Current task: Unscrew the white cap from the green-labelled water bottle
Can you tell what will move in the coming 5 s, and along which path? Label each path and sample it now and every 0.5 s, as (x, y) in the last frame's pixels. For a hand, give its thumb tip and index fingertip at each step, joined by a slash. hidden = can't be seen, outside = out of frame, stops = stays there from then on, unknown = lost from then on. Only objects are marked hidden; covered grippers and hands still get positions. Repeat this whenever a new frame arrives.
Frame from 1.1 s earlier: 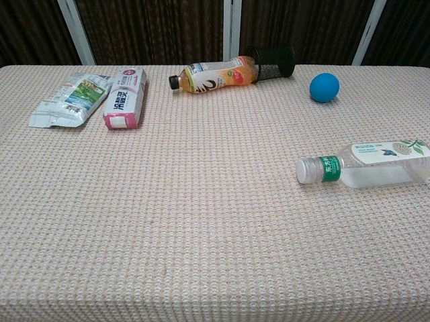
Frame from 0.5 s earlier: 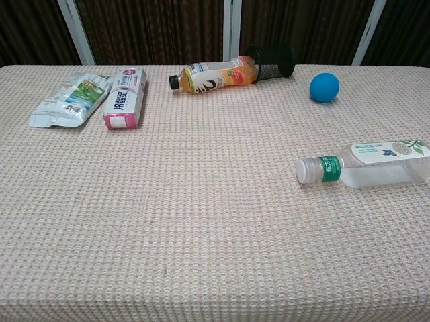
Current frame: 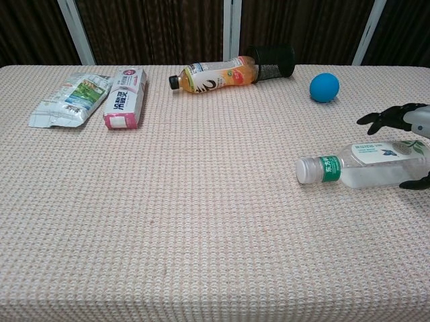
clear water bottle with green label: (372, 165) (358, 158) (271, 120) (206, 112) (196, 106) (196, 114) (196, 109) (193, 109) (196, 103) (194, 103) (194, 109)
white bottle cap: (304, 170) (291, 167) (206, 107) (138, 80) (128, 68) (131, 80) (130, 73) (126, 71) (129, 64) (124, 62) (125, 72)
left robot hand: outside outside outside (83, 103)/(112, 11) (120, 95)/(146, 6) (134, 91)/(157, 1) (128, 91)/(146, 0) (132, 80)/(144, 0) (124, 78)/(136, 0) (123, 77)/(135, 0) (123, 77)/(138, 6)
right robot hand: (399, 186)/(357, 122) (375, 172)/(353, 139) (292, 138)/(277, 103) (226, 133)/(214, 105) (217, 127)/(206, 101) (218, 135)/(206, 109) (218, 129)/(206, 103) (216, 130)/(204, 104) (218, 125)/(206, 99) (218, 124)/(205, 98) (219, 131)/(207, 105)

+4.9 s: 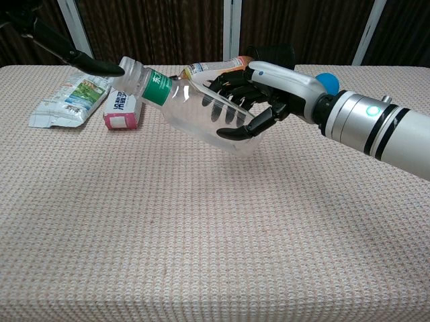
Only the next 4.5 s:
clear water bottle with green label: (191, 110) (206, 107) (203, 105) (202, 103) (201, 103) (209, 102) (254, 111) (278, 116) (265, 127) (265, 131)
white bottle cap: (122, 74) (138, 67) (134, 64) (134, 61) (134, 60) (127, 51) (95, 83) (88, 142) (97, 156) (97, 156)
left robot hand: (125, 72)/(136, 0) (113, 96)/(142, 32) (126, 80)/(150, 37) (132, 78)/(151, 44) (134, 76)/(149, 52) (127, 67)/(140, 41) (96, 97)/(110, 74) (78, 145)/(100, 114) (58, 125)/(89, 66) outside
right robot hand: (216, 131)/(204, 105) (228, 129)/(216, 103) (225, 128)/(213, 102) (224, 126)/(212, 101) (223, 126)/(211, 101) (231, 125)/(218, 98) (277, 128)/(260, 97) (299, 129)/(280, 99) (301, 133)/(278, 96) (356, 105)/(335, 42)

